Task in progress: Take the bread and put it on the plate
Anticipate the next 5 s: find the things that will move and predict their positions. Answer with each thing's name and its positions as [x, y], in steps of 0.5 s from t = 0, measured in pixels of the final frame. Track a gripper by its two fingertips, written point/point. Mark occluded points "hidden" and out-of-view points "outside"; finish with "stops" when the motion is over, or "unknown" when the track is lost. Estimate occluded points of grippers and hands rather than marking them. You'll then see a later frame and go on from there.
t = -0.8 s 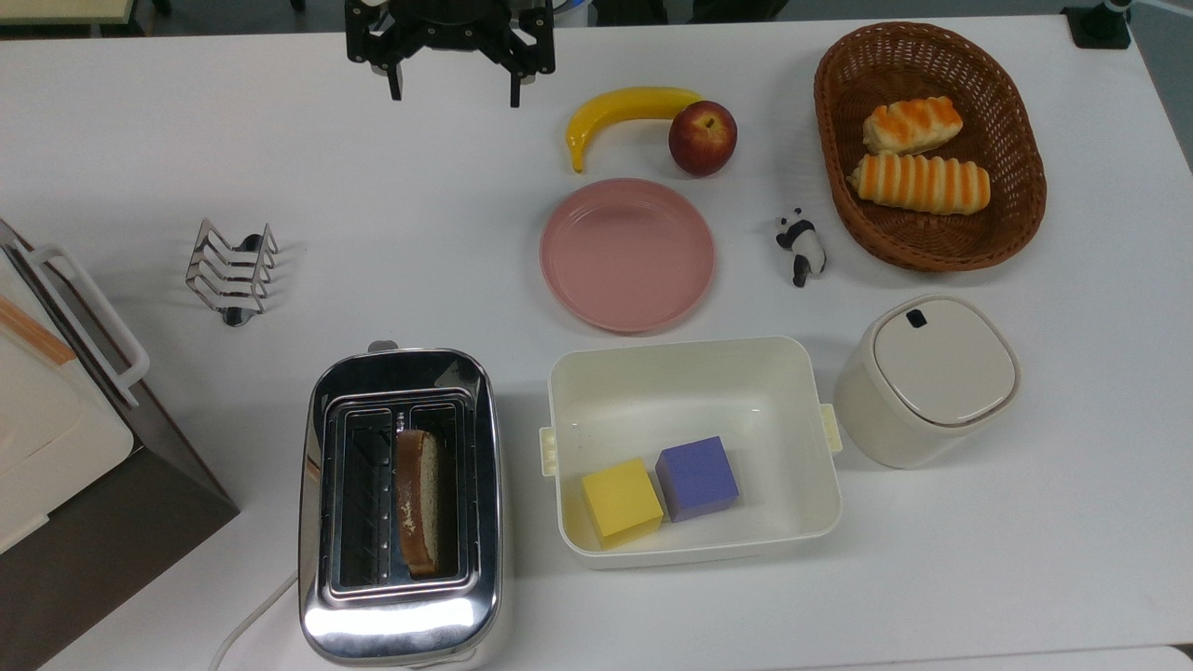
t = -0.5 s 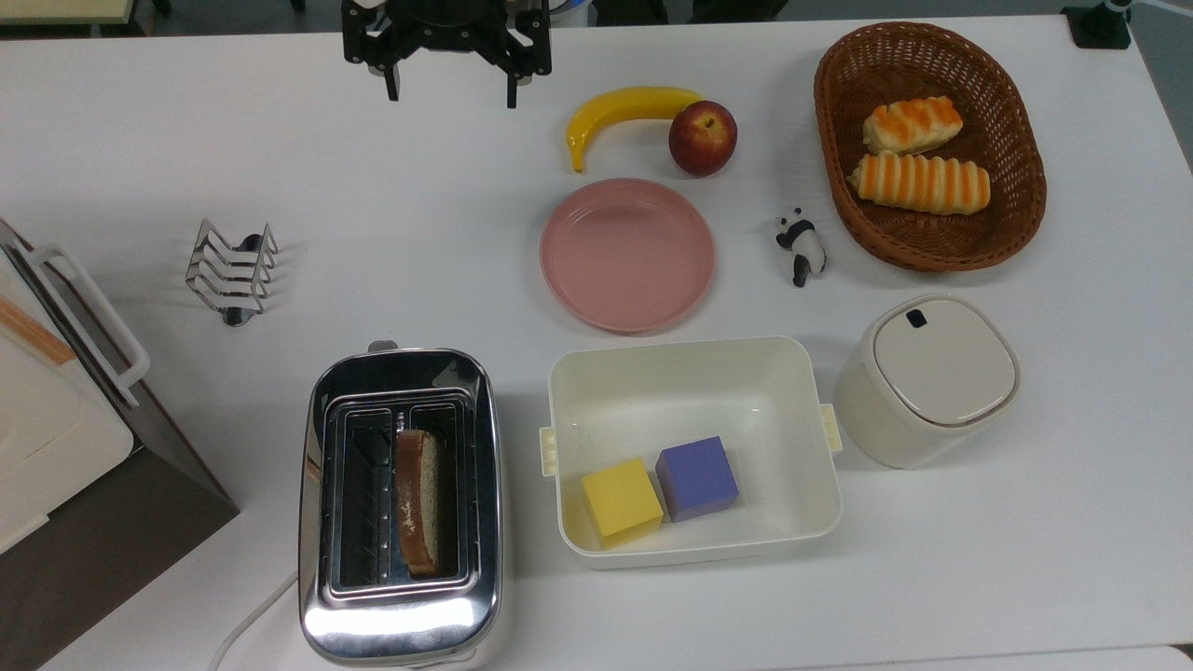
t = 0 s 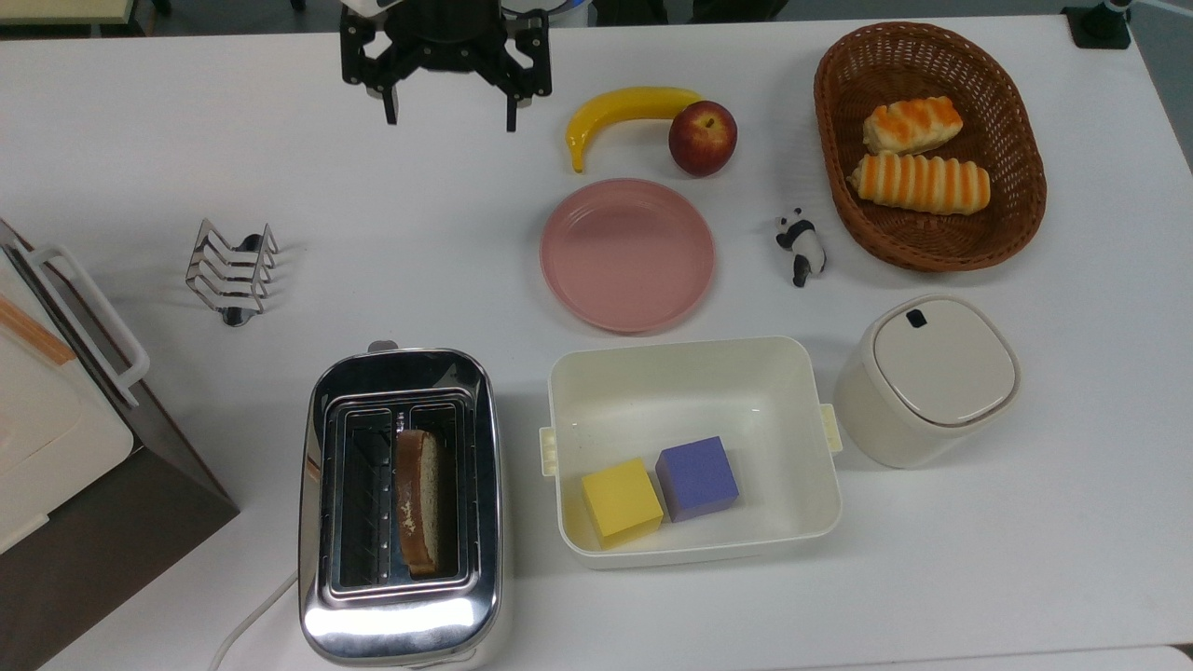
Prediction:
slice of brown bread: [419, 499] [419, 499] [419, 499] [419, 499] [418, 499] [398, 496] [387, 458] [490, 313] [599, 211] [645, 189] [628, 242]
gripper: [399, 118]/[507, 125] [382, 187]/[492, 195] [377, 326]/[479, 334] [368, 437]/[458, 444] [411, 466]/[425, 467] [385, 443]/[401, 444] [372, 386]/[388, 388] [468, 268]/[483, 269] [590, 179]/[601, 177] [636, 163]/[646, 160] [615, 209]/[664, 187]

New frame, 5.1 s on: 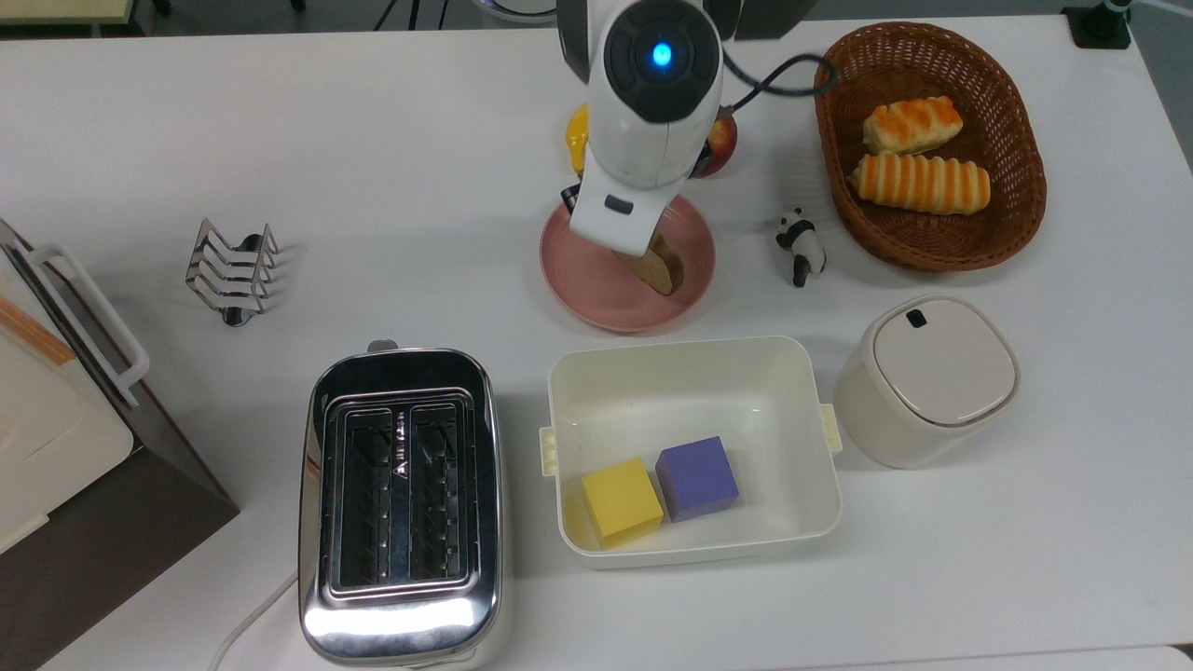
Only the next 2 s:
slice of brown bread: [626, 248] [596, 284] stops
gripper: [609, 213]/[664, 188] [562, 224]/[638, 194] [525, 222]/[607, 201] [449, 174]/[545, 174] [350, 103]/[458, 117]

